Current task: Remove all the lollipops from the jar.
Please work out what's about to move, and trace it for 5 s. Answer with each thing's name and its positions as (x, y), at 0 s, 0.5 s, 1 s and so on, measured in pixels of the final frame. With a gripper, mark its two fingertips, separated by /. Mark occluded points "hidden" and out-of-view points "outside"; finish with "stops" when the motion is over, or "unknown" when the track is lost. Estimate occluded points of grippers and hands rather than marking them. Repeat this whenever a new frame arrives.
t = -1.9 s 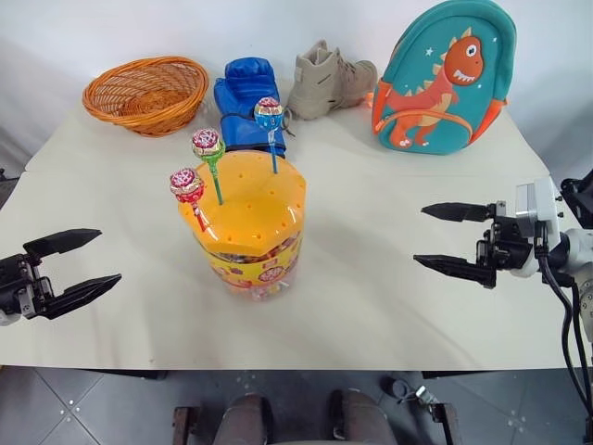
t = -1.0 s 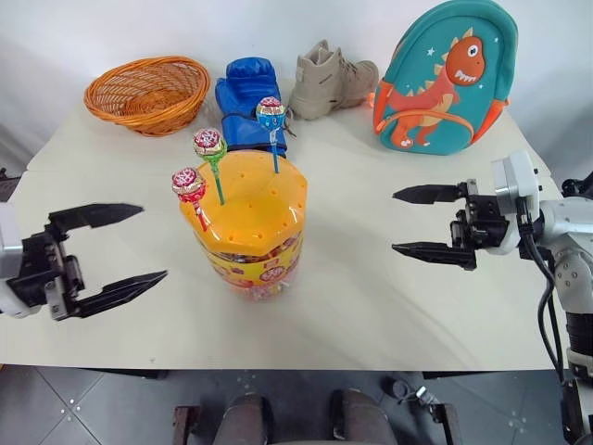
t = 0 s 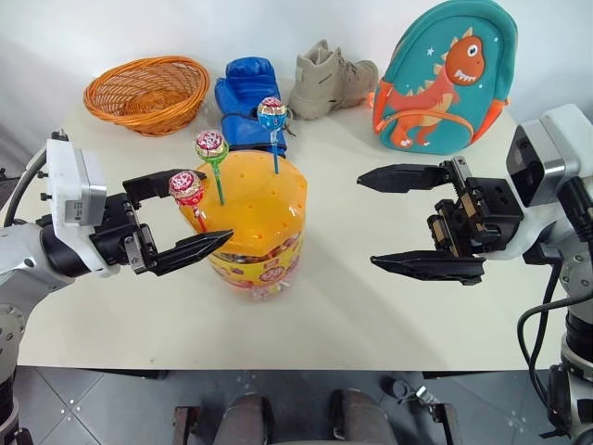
red lollipop: (190, 196) (191, 190) (121, 161) (59, 162) (98, 203) (137, 244) (149, 262) stops
green lollipop: (214, 159) (215, 157) (211, 157) (208, 158) (209, 158) (210, 158) (211, 157) (213, 157) (205, 146) (200, 127) (182, 105)
left gripper: (207, 175)/(233, 232) (212, 204)/(219, 218) (155, 176)/(161, 185) (96, 173)/(102, 179) (106, 213)/(125, 217) (116, 253)/(147, 255) (132, 227)/(163, 246) (185, 151)/(201, 205) (210, 139)/(223, 187) (217, 140)/(224, 166) (210, 133)/(212, 142)
right gripper: (357, 181)/(371, 260) (357, 175)/(370, 252) (377, 183)/(390, 250) (396, 193)/(408, 251) (387, 192)/(398, 252) (379, 191)/(389, 253) (379, 185)/(391, 248) (387, 171)/(400, 242) (389, 162)/(403, 237) (392, 149)/(403, 225) (387, 138)/(395, 215)

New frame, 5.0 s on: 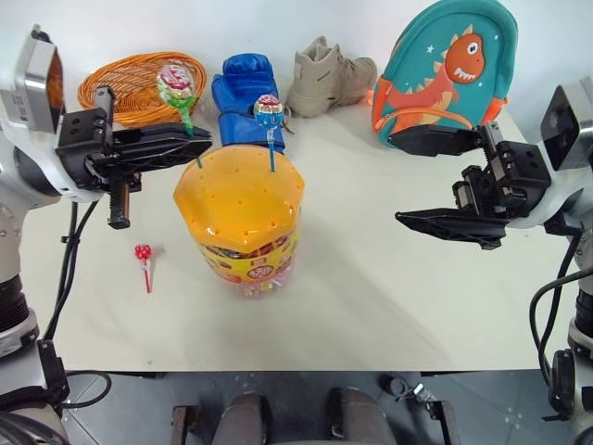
red lollipop: (145, 262) (145, 262) (145, 262) (145, 262) (146, 261) (143, 263) (132, 268) (129, 269) (127, 270) (126, 270) (131, 267)
green lollipop: (182, 105) (156, 162) (131, 219) (115, 265) (116, 267) (112, 270) (100, 275) (98, 277) (96, 278) (96, 278) (101, 275)
blue lollipop: (269, 125) (270, 125) (271, 124) (271, 124) (275, 124) (268, 124) (252, 122) (247, 108) (242, 94) (251, 85) (314, 158)
left gripper: (210, 133)/(212, 142) (178, 184)/(180, 190) (145, 233)/(147, 238) (107, 272)/(120, 270) (91, 189)/(133, 210) (157, 125)/(163, 191) (134, 146)/(129, 204) (102, 174)/(101, 234) (69, 203)/(73, 263) (61, 216)/(67, 278) (96, 217)/(95, 282)
right gripper: (387, 138)/(395, 215) (370, 165)/(384, 241) (353, 192)/(374, 267) (343, 206)/(368, 282) (346, 180)/(359, 249) (360, 120)/(351, 183) (285, 108)/(276, 166) (265, 108)/(259, 147) (245, 109)/(243, 129) (245, 109)/(244, 117) (310, 175)/(308, 181)

